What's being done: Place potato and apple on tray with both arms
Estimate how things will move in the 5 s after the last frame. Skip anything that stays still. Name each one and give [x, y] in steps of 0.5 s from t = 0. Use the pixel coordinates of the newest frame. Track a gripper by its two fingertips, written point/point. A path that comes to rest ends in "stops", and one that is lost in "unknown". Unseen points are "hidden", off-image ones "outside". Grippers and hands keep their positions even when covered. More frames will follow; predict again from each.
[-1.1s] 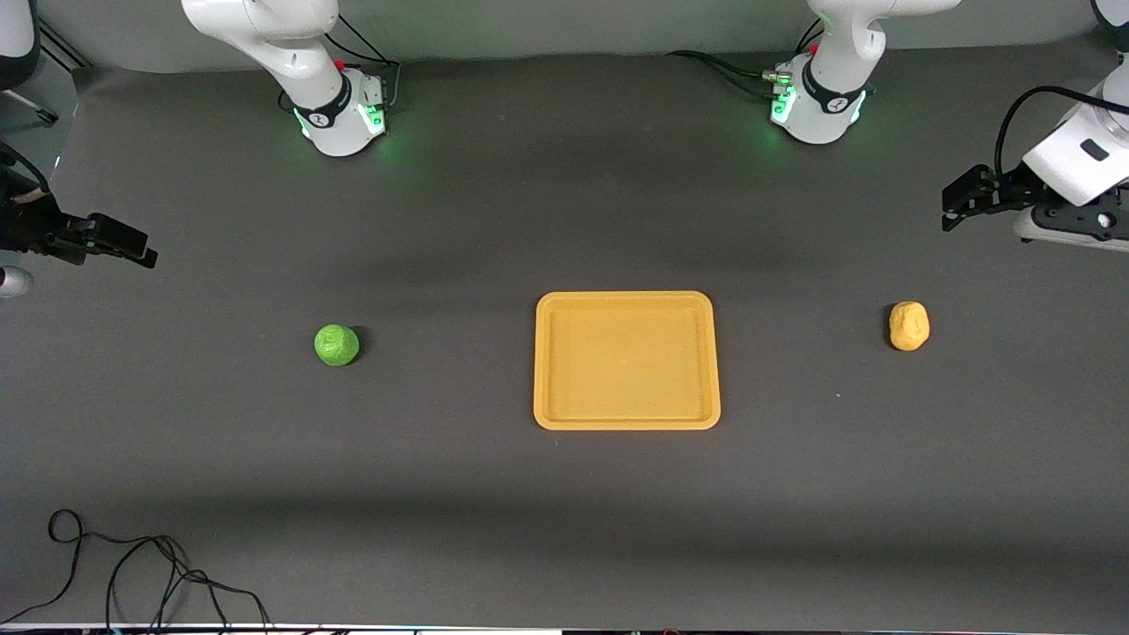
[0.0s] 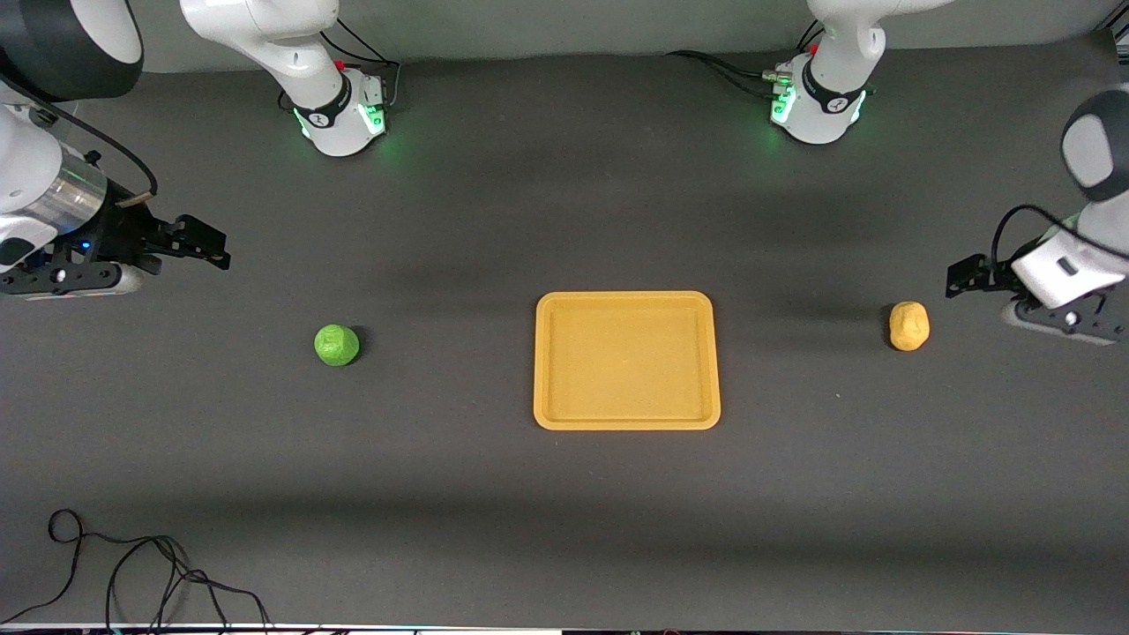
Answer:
green apple: [337, 344] [337, 344] [337, 344] [335, 344] [331, 343] [257, 323] [219, 315] [218, 323] [248, 339] [415, 337] [596, 308]
yellow potato: [909, 325] [909, 323] [912, 318] hidden hidden hidden hidden hidden [692, 356] stops
robot's left gripper: [951, 292]/[1011, 304] [900, 322]/[948, 335] [895, 313]/[922, 321] [868, 307]/[898, 313] [713, 301]/[743, 304] [681, 337]/[709, 337] [676, 347]/[703, 346] [672, 350]/[705, 348] [676, 359]/[718, 356] [823, 317]/[884, 315] [927, 242]/[1001, 245]
robot's right gripper: [162, 269]/[225, 264] [230, 319]/[285, 315] [290, 354]/[338, 350] [307, 353]/[351, 348] [317, 349]/[347, 346] [242, 328]/[279, 324] [194, 317]/[237, 311] [201, 329]/[243, 323] [220, 345]/[263, 338] [389, 342]/[431, 342] [573, 312]/[610, 316]

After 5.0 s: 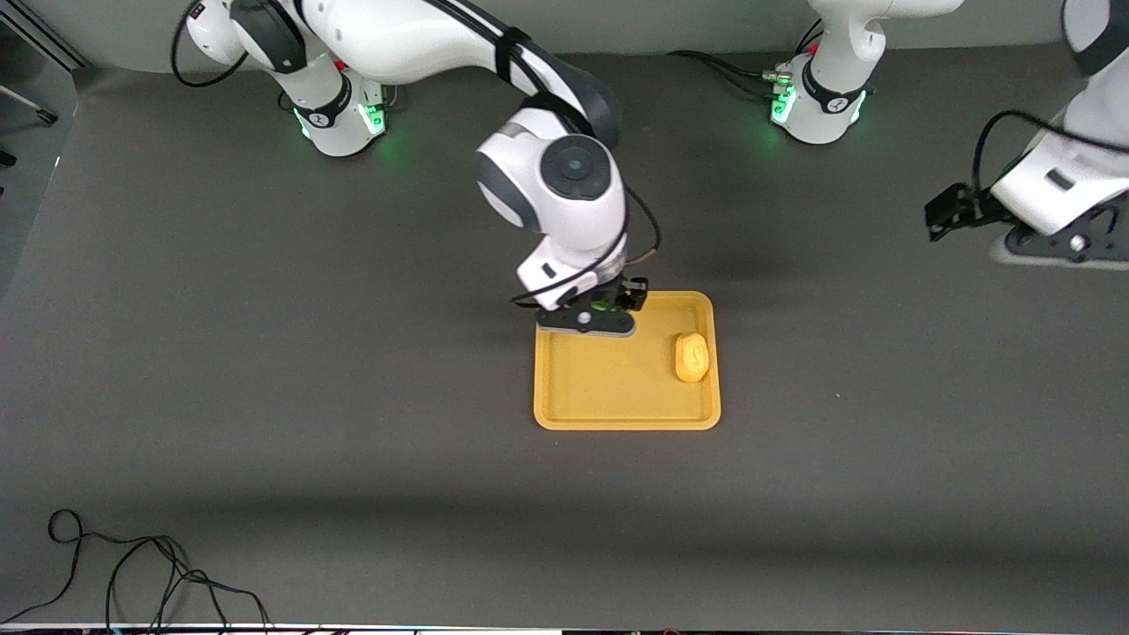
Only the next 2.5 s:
green apple: [609, 305] [615, 346] [613, 356] stops
robot's left gripper: [934, 236]/[1009, 240] [994, 217]/[1074, 219] [981, 224]/[1057, 224] [975, 224]/[1052, 225] stops
robot's right gripper: [579, 312]/[616, 315] [598, 348]/[630, 350] [592, 357]/[634, 359] [565, 326]/[623, 332] [390, 298]/[460, 303] [153, 285]/[223, 287]

